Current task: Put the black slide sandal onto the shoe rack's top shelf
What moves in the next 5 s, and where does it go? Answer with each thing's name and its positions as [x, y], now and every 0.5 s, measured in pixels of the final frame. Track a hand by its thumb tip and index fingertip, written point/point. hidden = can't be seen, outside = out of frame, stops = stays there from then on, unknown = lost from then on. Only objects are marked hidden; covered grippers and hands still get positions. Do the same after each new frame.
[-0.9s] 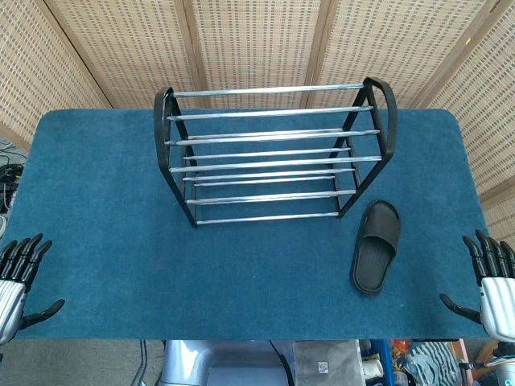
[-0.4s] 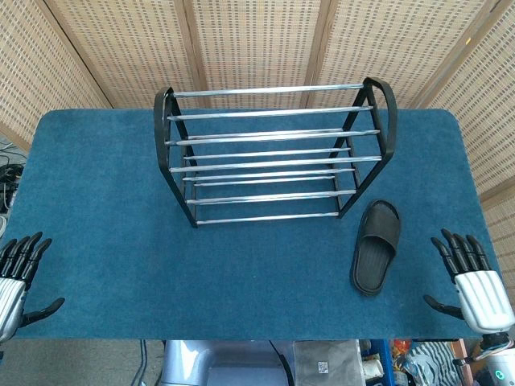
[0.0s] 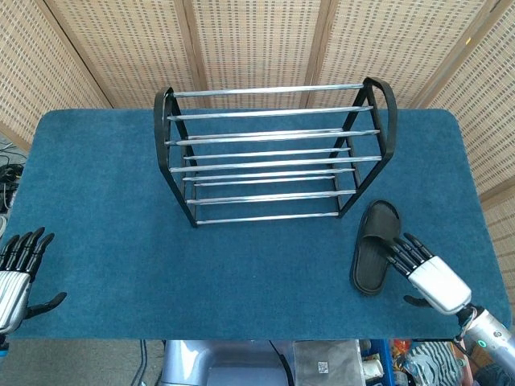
black slide sandal: [376, 247] [376, 247] [376, 247] [376, 247] [372, 256] [375, 259] [359, 284] [329, 267] [319, 224] [317, 181] [313, 162]
left robot hand: [66, 294]/[54, 234] [69, 290]/[57, 231] [70, 288]/[59, 229] [70, 287]/[60, 228] [71, 287]/[60, 228] [71, 289]/[60, 230] [68, 289]/[56, 229] [66, 288]/[55, 228] [67, 285]/[56, 225] [68, 282]/[57, 222] [67, 280]/[56, 221]
right robot hand: [405, 298]/[387, 257] [378, 291]/[349, 262] [367, 280]/[343, 260] [362, 276]/[341, 263] [360, 283]/[343, 276] [365, 295]/[347, 287] [354, 327]/[332, 322] [328, 317]/[309, 314] [316, 273]/[298, 270] [310, 229]/[292, 226] [304, 211]/[284, 207]

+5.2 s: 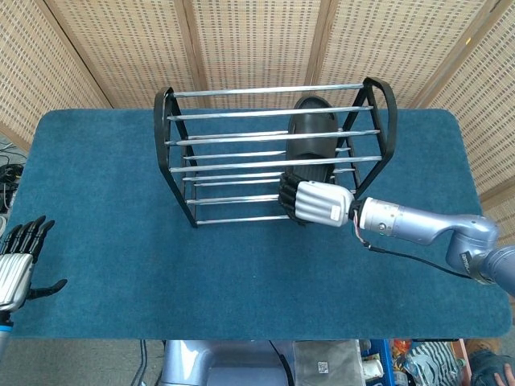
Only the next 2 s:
black slide sandal: [311, 159] [299, 166] stops
right robot hand: [301, 209]/[280, 204] [296, 211]/[272, 199] [317, 229]/[293, 218] [384, 252]/[365, 219] [430, 280]/[439, 225]

